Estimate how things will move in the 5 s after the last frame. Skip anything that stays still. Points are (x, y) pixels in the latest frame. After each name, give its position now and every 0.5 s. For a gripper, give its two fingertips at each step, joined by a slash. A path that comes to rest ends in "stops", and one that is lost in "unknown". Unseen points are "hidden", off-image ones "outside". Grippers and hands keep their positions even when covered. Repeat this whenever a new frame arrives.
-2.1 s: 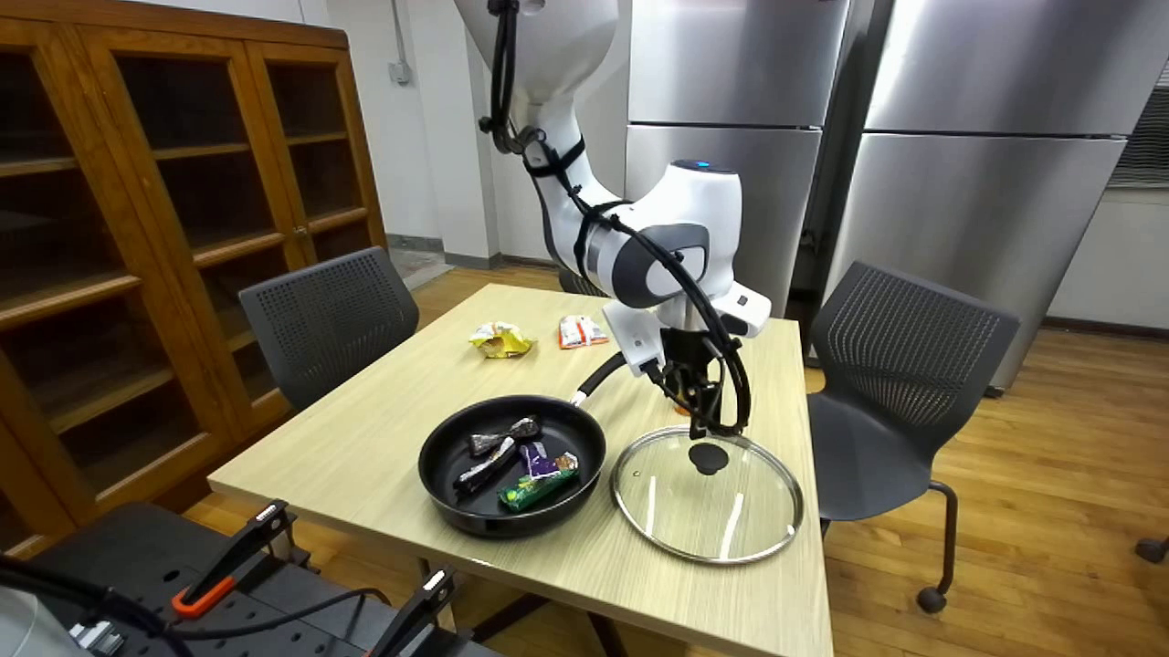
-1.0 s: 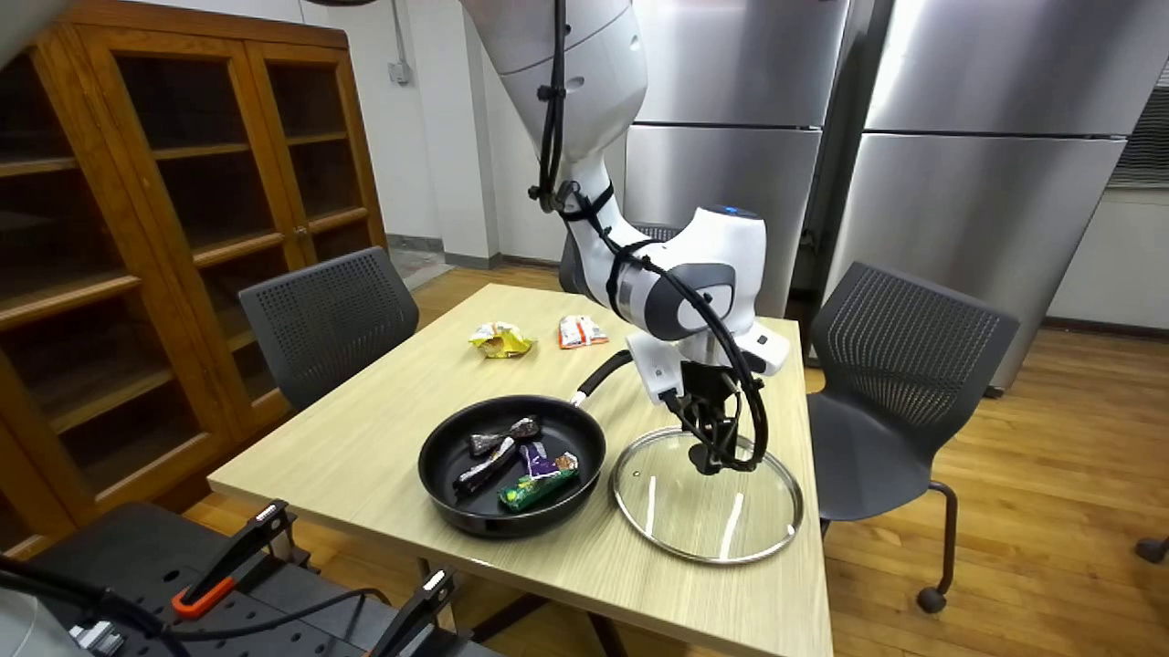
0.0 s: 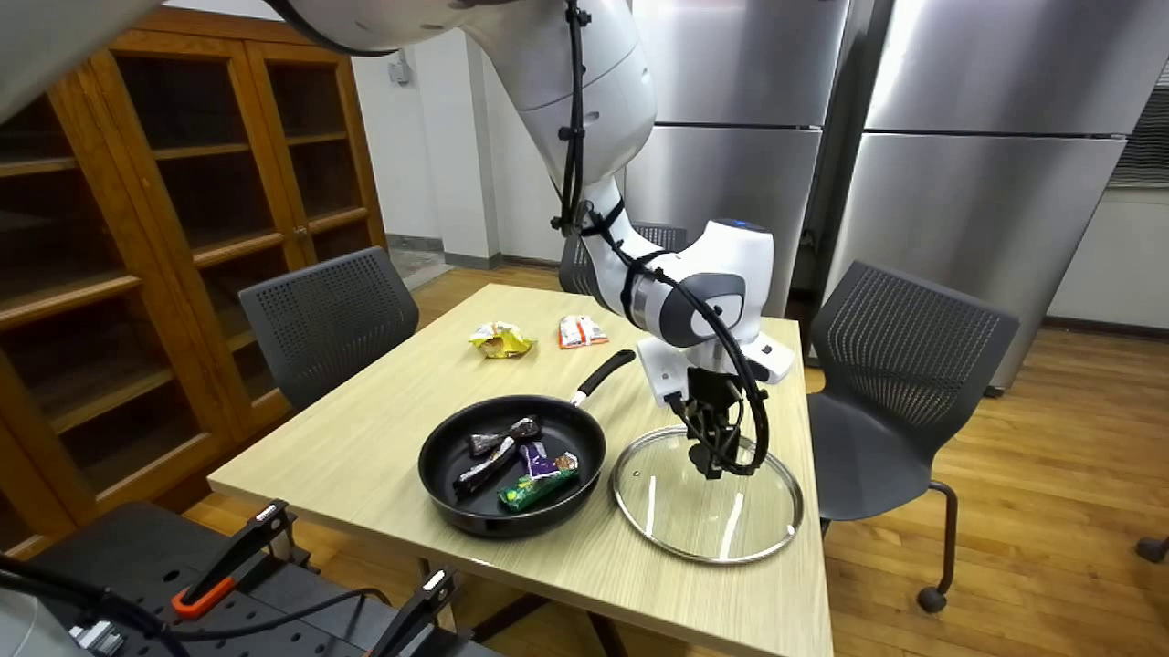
glass lid with black knob: (707, 495) (707, 491) (713, 493) (721, 487) (720, 473) (713, 460) (693, 446) (647, 432) (602, 423) (563, 422) (531, 422)
gripper: (714, 478)/(693, 441) (714, 478)/(699, 452) (716, 479)/(702, 453) (725, 478)/(710, 452) (733, 458)/(719, 431) (729, 444)/(714, 417) (697, 429)/(682, 404) (649, 414)/(635, 391) (604, 406)/(591, 383) (566, 406)/(553, 384) (534, 403)/(520, 382)

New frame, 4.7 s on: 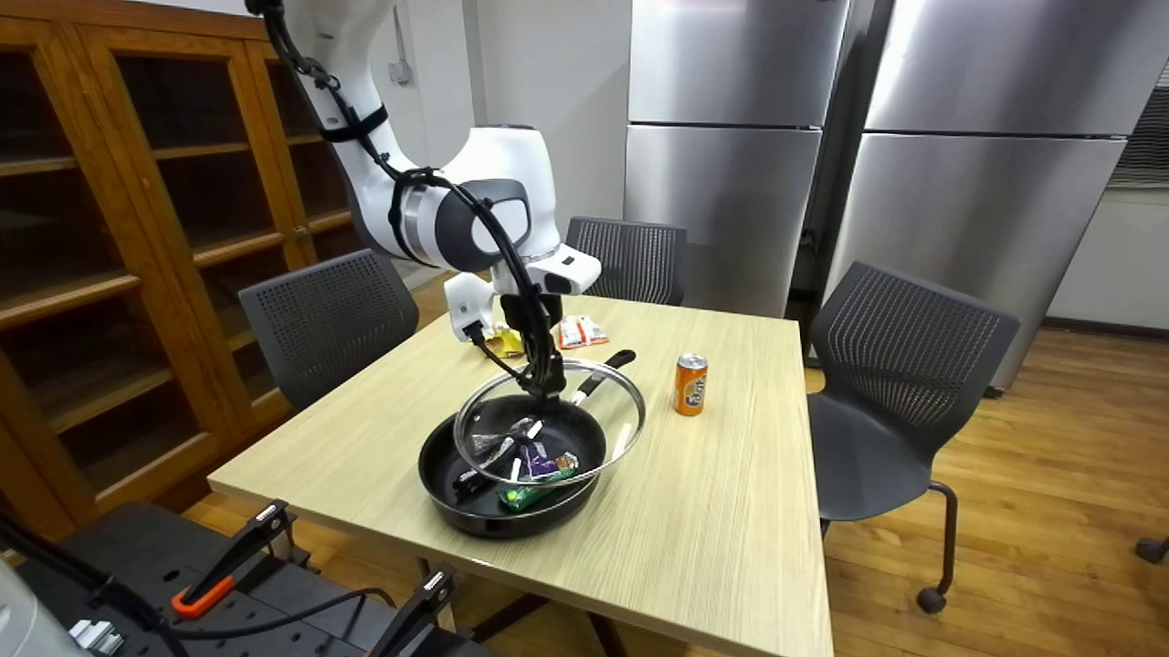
glass lid with black knob: (550, 422) (523, 422) (510, 434) (511, 439) (511, 442) (511, 443) (508, 448) stops
gripper: (554, 405)/(540, 384) (527, 405)/(513, 384) (515, 417)/(501, 397) (516, 421)/(502, 402) (518, 425)/(503, 405) (519, 424)/(504, 404) (519, 424)/(503, 405) (516, 430)/(500, 411) stops

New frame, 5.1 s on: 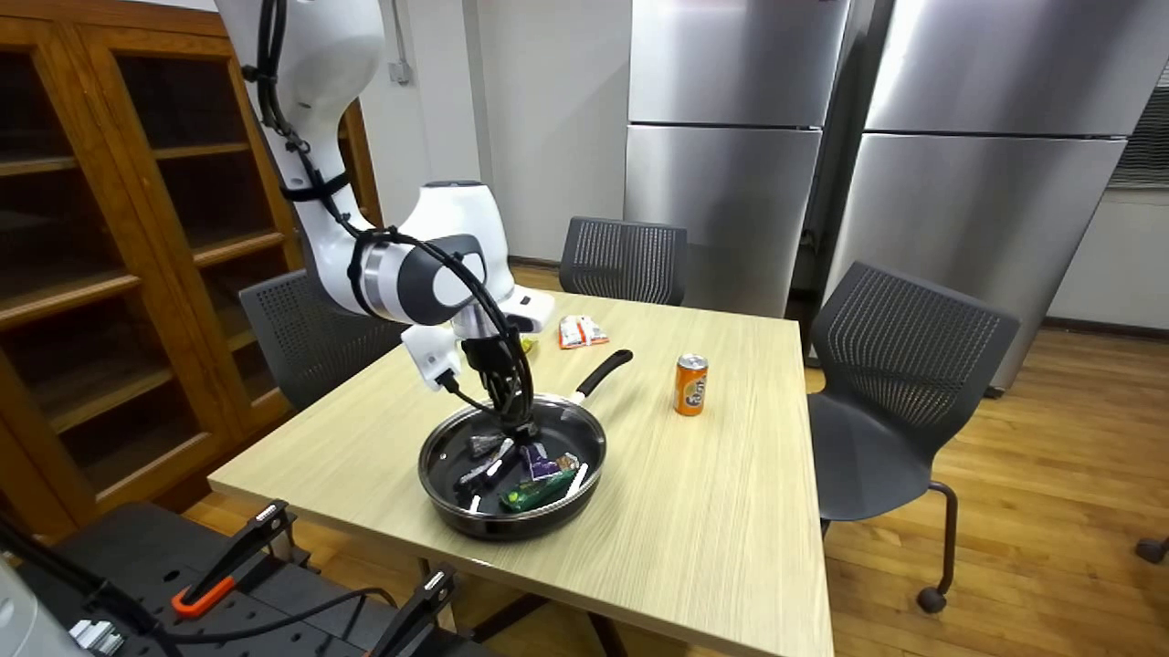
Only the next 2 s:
gripper: (522, 436)/(504, 417) (526, 437)/(504, 414) (530, 432)/(503, 404) (536, 408)/(509, 380) (553, 387)/(526, 357)

